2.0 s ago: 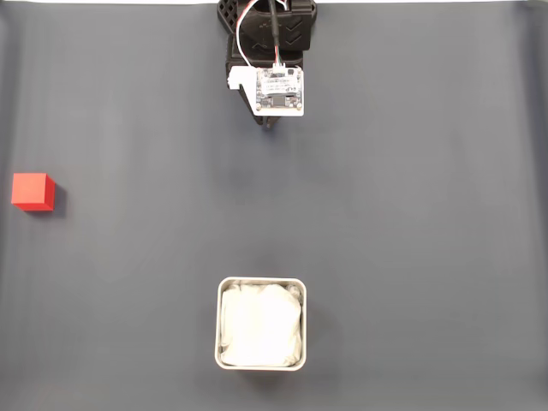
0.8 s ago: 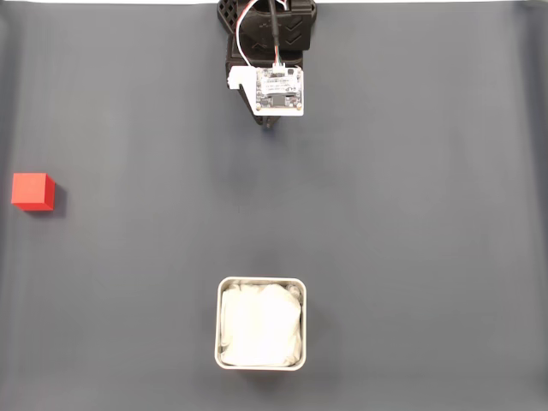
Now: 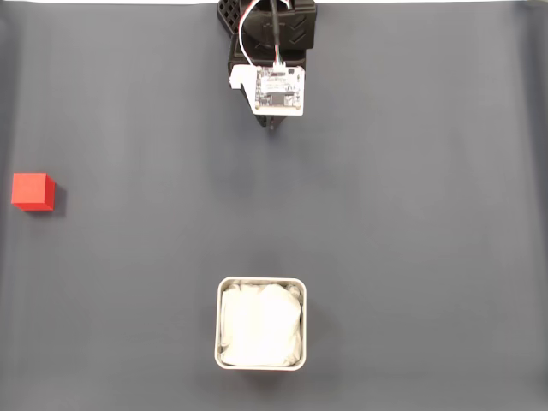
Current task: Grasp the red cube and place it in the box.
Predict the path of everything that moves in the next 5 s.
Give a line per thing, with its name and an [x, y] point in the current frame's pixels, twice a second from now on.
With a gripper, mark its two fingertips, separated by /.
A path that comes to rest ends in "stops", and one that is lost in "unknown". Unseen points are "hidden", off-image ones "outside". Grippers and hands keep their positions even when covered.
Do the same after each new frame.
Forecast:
black robot gripper: [265, 126]/[272, 129] [283, 96]/[294, 95] [263, 87]/[275, 87] [206, 101]/[217, 107] [148, 106]/[156, 113] [91, 115]/[98, 127] [49, 135]/[65, 159] [26, 149]/[52, 187] [4, 151]/[31, 200] [12, 155]/[45, 204] [27, 160]/[67, 205]

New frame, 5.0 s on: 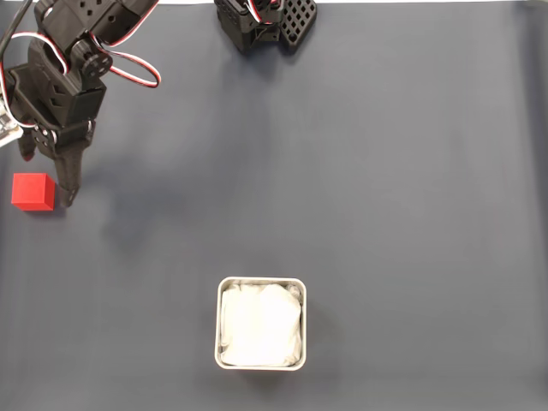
red cube: [33, 192] [33, 192] [33, 192] [33, 192] [32, 195] [32, 201] [38, 215] [42, 226] [43, 232] [43, 236] [39, 235]
black robot gripper: [27, 160]/[67, 205] [20, 165]/[62, 214] [23, 169]/[68, 218] [25, 173]/[71, 222] [25, 178]/[72, 227] [22, 183]/[70, 233] [31, 197]/[81, 245] [38, 208]/[90, 256] [37, 215]/[91, 264] [32, 221]/[81, 271] [31, 222]/[59, 258]

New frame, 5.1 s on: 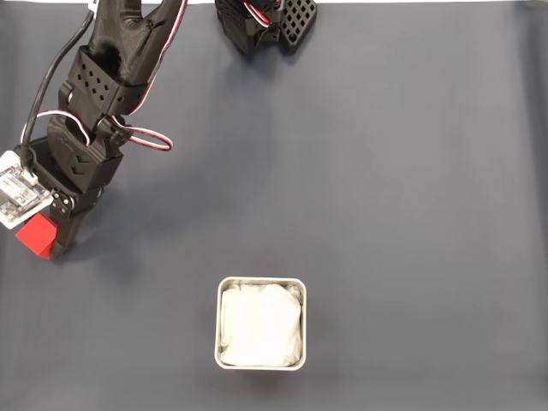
red cube: [39, 235] [44, 235] [76, 241] [121, 252] [185, 270] [235, 291] [262, 309] [265, 313] [264, 313] [263, 315] [262, 318]
black robot gripper: [31, 222]/[55, 255] [33, 222]/[61, 255] [60, 232]/[96, 262] [100, 248]/[144, 272] [162, 274]/[209, 287] [210, 298]/[259, 306] [238, 317]/[286, 323] [242, 322]/[289, 328] [242, 322]/[288, 329] [238, 322]/[305, 323] [232, 322]/[333, 314]

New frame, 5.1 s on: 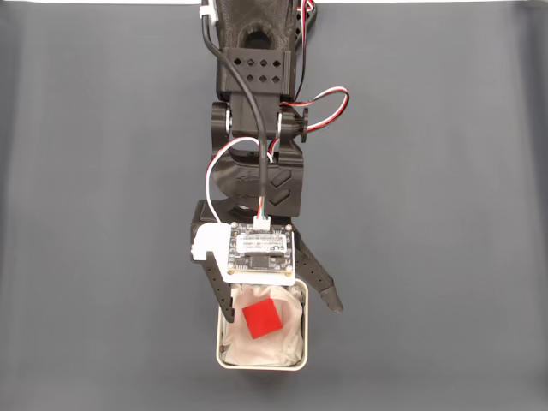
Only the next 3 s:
black robot gripper: [231, 322]/[339, 312] [230, 311]/[298, 308] [230, 297]/[247, 303] [248, 206]/[260, 211] [260, 140]/[268, 144] [260, 123]/[268, 128] [260, 123]/[268, 128]

